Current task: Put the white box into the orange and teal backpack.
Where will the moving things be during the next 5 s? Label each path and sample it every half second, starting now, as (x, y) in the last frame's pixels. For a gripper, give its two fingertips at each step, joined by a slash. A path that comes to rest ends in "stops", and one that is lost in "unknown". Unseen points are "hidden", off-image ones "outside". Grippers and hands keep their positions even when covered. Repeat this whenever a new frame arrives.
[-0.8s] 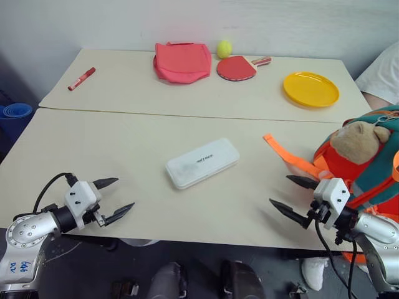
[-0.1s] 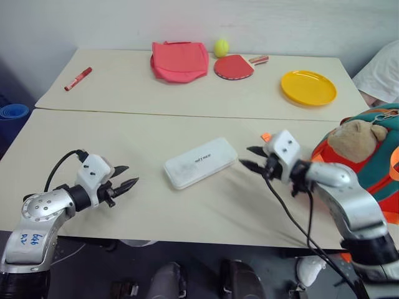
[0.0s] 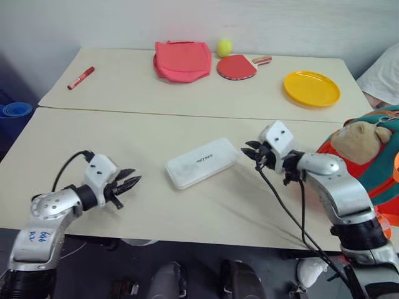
white box: (201, 163) (201, 163) (202, 172) (204, 180) (206, 187) (205, 186) (202, 187) (198, 173) (192, 171) (186, 169) (171, 157)
orange and teal backpack: (373, 167) (373, 167) (373, 167) (373, 167) (373, 167) (373, 167) (373, 167) (372, 166) (372, 163) (371, 159) (325, 151)
tan plush keychain: (358, 141) (352, 139) (352, 139) (352, 139) (355, 141) (362, 144) (362, 144) (359, 142) (351, 138) (343, 134) (275, 126)
left gripper: (135, 169)/(142, 176) (158, 176)/(160, 178) (155, 181)/(157, 182) (152, 187)/(154, 186) (153, 187)/(157, 183) (169, 181)/(177, 172) (180, 186)/(186, 182) (179, 177)/(183, 175) (172, 177)/(176, 175) (165, 176)/(169, 175) (154, 165)/(157, 163)
right gripper: (245, 143)/(241, 148) (237, 143)/(236, 145) (244, 162)/(243, 164) (251, 181)/(250, 183) (254, 195)/(253, 197) (246, 188)/(245, 190) (248, 190)/(246, 194) (271, 194)/(265, 202) (291, 185)/(286, 190) (312, 176)/(308, 179) (263, 175)/(258, 178)

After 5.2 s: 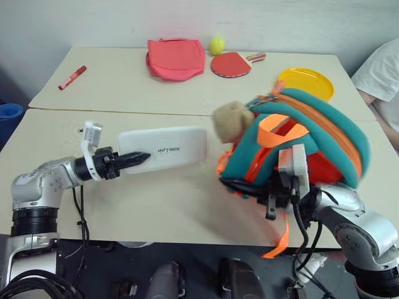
white box: (162, 149) (142, 120) (191, 136) (224, 143) hidden hidden hidden hidden hidden hidden hidden
orange and teal backpack: (294, 146) (280, 153) (284, 154) (287, 153) (289, 149) (290, 147) (289, 149) (279, 155) (275, 153) (292, 130) (289, 127)
tan plush keychain: (232, 121) (244, 161) (251, 172) (246, 167) (241, 157) (240, 150) (245, 154) (207, 146) (189, 141) (215, 134) (213, 164)
left gripper: (148, 157)/(151, 154) (124, 136)/(127, 133) (166, 148)/(170, 148) (204, 144)/(205, 155) (198, 138)/(197, 156) (210, 139)/(208, 163) (238, 141)/(241, 165) (201, 138)/(203, 151) (183, 136)/(185, 142) (208, 129)/(210, 135) (208, 158)/(210, 164)
right gripper: (224, 177)/(219, 180) (267, 195)/(264, 197) (268, 194)/(265, 196) (267, 192)/(263, 193) (259, 185)/(255, 187) (252, 181)/(248, 183) (248, 183)/(244, 185) (259, 184)/(256, 187) (271, 177)/(268, 179) (287, 148)/(283, 150) (296, 143)/(292, 145)

